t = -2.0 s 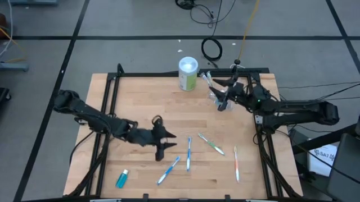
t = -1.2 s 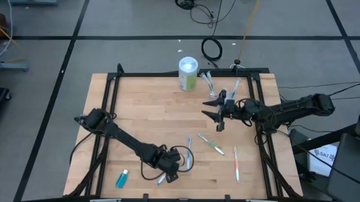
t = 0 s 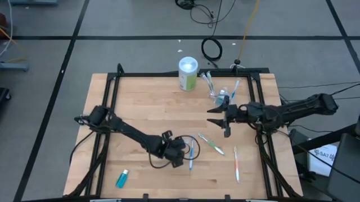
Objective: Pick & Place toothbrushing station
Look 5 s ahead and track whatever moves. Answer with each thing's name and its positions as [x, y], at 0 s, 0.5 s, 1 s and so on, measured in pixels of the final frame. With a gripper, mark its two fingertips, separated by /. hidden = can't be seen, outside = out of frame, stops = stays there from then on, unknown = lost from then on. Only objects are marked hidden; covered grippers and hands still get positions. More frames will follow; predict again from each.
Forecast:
blue and white toothbrush: hidden [174, 132] [177, 134] [179, 135] [181, 133] [187, 127] [193, 121] [200, 108] [207, 94] [211, 87] [213, 85]
robot's left gripper: [179, 147]/[180, 149] [180, 124]/[181, 125] [184, 130]/[184, 131] [186, 129]/[186, 130] [186, 129]/[186, 130] [187, 129]/[187, 131] [182, 123]/[185, 130] [172, 116]/[176, 124] [163, 106]/[167, 112] [162, 96]/[166, 101] [157, 87]/[161, 92]
robot's right gripper: [207, 119]/[207, 112] [204, 122]/[204, 116] [194, 131]/[192, 122] [187, 136]/[184, 127] [185, 132]/[185, 130] [185, 132]/[185, 131] [184, 122]/[184, 122] [202, 86]/[203, 86] [209, 80]/[209, 80] [211, 81]/[212, 81] [210, 83]/[211, 82]

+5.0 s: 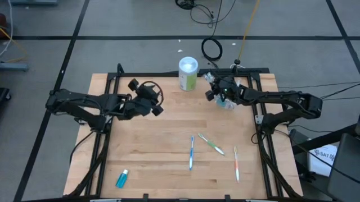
green and white toothbrush: [211, 144] [211, 144] [211, 144] [211, 144] [211, 144] [211, 144] [211, 144] [211, 144] [211, 139] [218, 120] [235, 91]
robot's left gripper: [156, 86]/[161, 91] [153, 82]/[157, 87] [153, 81]/[158, 86] [153, 81]/[157, 87] [153, 82]/[157, 87] [153, 82]/[157, 86] [153, 82]/[158, 86] [152, 80]/[157, 85] [151, 79]/[156, 84] [155, 84]/[158, 90] [153, 83]/[156, 89]
robot's right gripper: [210, 83]/[212, 82] [213, 76]/[218, 73] [211, 72]/[214, 70] [212, 77]/[215, 75] [209, 81]/[212, 76] [200, 115]/[201, 107] [205, 140]/[207, 134] [204, 143]/[205, 137] [203, 136]/[204, 135] [206, 110]/[207, 110] [236, 86]/[236, 86]

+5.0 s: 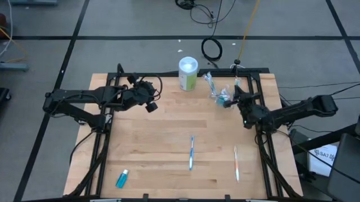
robot's left gripper: [153, 83]/[156, 89] [152, 82]/[156, 88] [152, 82]/[156, 88] [152, 82]/[156, 88] [152, 82]/[156, 88] [153, 84]/[157, 90] [153, 84]/[157, 90] [161, 100]/[164, 105] [176, 127]/[177, 132] [186, 140]/[189, 145] [186, 138]/[189, 142]
robot's right gripper: [236, 86]/[236, 86] [233, 82]/[234, 82] [236, 85]/[236, 85] [235, 90]/[235, 90] [233, 91]/[234, 91] [238, 88]/[242, 88] [224, 94]/[228, 92] [214, 110]/[218, 107] [207, 129]/[209, 125] [209, 139]/[210, 135] [210, 132]/[211, 129]

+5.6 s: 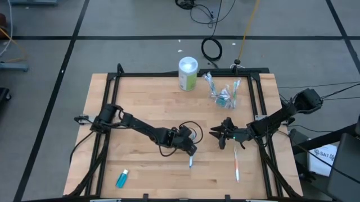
blue and white toothbrush: [192, 150] [192, 151] [192, 150] [193, 147] [194, 136] [195, 126] [206, 95] [211, 84] stops
robot's left gripper: [189, 138]/[193, 142] [193, 140]/[197, 143] [191, 137]/[195, 141] [192, 136]/[195, 139] [193, 137]/[193, 137] [197, 121]/[197, 121] [207, 92]/[207, 92] [210, 78]/[210, 78] [216, 77]/[216, 77] [214, 77]/[214, 77] [214, 88]/[214, 89]
robot's right gripper: [209, 132]/[210, 129] [209, 132]/[211, 129] [209, 132]/[211, 129] [209, 132]/[211, 129] [209, 132]/[211, 129] [212, 140]/[213, 137] [212, 137]/[212, 134] [211, 132]/[213, 129] stops

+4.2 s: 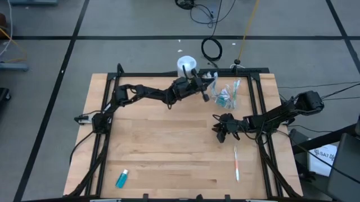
orange and white toothbrush: [236, 164] [236, 164] [236, 164] [236, 164] [236, 164] [236, 164] [236, 164] [237, 164] [236, 163] [233, 159] [226, 130]
robot's left gripper: [215, 78]/[215, 78] [214, 82]/[214, 82] [212, 89]/[212, 89] [211, 90]/[212, 91] [204, 92]/[206, 97] [194, 89]/[196, 94] [184, 85]/[185, 89] [182, 88]/[184, 92] [183, 87]/[184, 92] [183, 87]/[184, 92] [184, 90]/[185, 95]
robot's right gripper: [212, 129]/[213, 126] [212, 129]/[213, 126] [212, 129]/[213, 126] [212, 129]/[213, 126] [208, 126]/[209, 123] [206, 130]/[208, 127] [221, 148]/[224, 146] [238, 158]/[242, 157] [236, 156]/[240, 155] [236, 155]/[236, 155] [220, 124]/[220, 124]

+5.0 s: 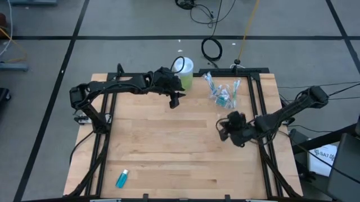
orange and white toothbrush: [226, 130] [231, 104] [230, 97] [228, 96] stops
robot's left gripper: [184, 90]/[185, 95] [185, 96]/[186, 100] [185, 99]/[186, 104] [186, 101]/[186, 106] [186, 100]/[186, 105] [173, 96]/[174, 101] [152, 86]/[153, 92] [148, 106]/[149, 111] [151, 136]/[151, 141] [141, 166]/[143, 169] [130, 172]/[133, 174]
robot's right gripper: [220, 124]/[220, 124] [229, 99]/[229, 99] [241, 87]/[241, 87] [234, 97]/[234, 97] [232, 99]/[232, 98] [230, 96]/[234, 93] [222, 99]/[223, 94] [214, 102]/[215, 98] [213, 102]/[214, 97] [213, 101]/[215, 97] [211, 104]/[212, 100]

